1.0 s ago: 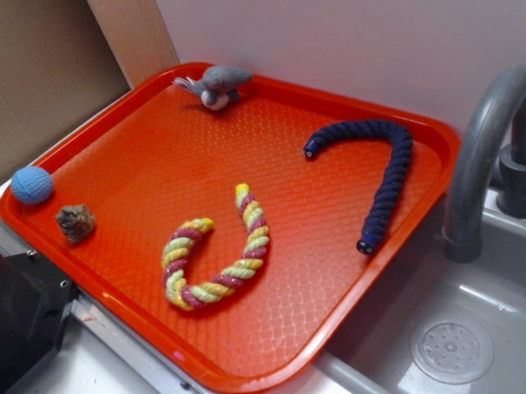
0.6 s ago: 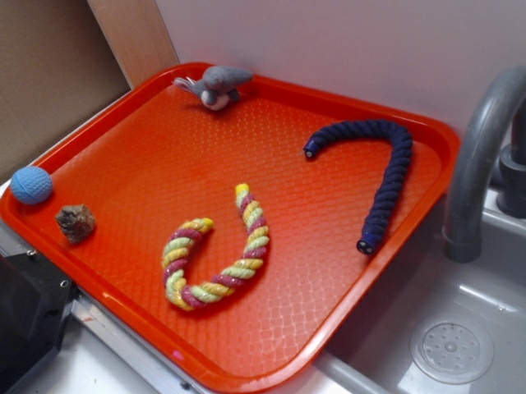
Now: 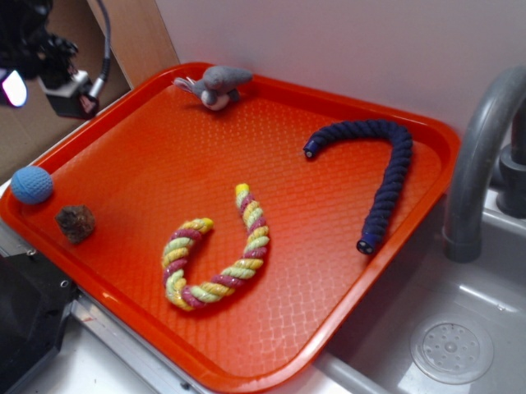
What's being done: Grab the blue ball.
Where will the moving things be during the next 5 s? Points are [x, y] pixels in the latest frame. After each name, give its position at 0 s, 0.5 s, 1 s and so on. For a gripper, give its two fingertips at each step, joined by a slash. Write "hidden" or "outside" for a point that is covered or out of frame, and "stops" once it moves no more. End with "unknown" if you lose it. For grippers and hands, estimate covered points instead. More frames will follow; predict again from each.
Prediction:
blue ball: [32, 185] [32, 185] [32, 185] [31, 186] [30, 186] [28, 192] [30, 191] hidden hidden hidden [25, 193]
robot's right gripper: [25, 95]/[83, 104] [13, 130]/[76, 134] [1, 140]/[57, 143] outside/[44, 158] outside/[43, 159] outside/[38, 166] outside/[27, 171] outside/[30, 180] [10, 190]/[59, 196] [6, 189]/[49, 193] outside/[24, 159]

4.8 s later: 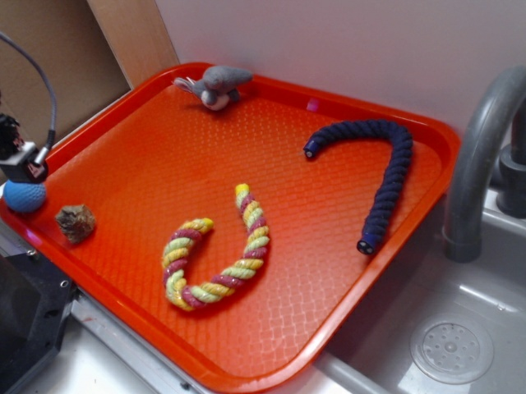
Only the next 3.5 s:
robot's right gripper: outside/[34, 169] outside/[21, 156] outside/[39, 171] [8, 175]/[56, 180] [23, 179]/[67, 185] [30, 180]/[61, 184] [31, 180]/[59, 184] [19, 159]/[49, 163]

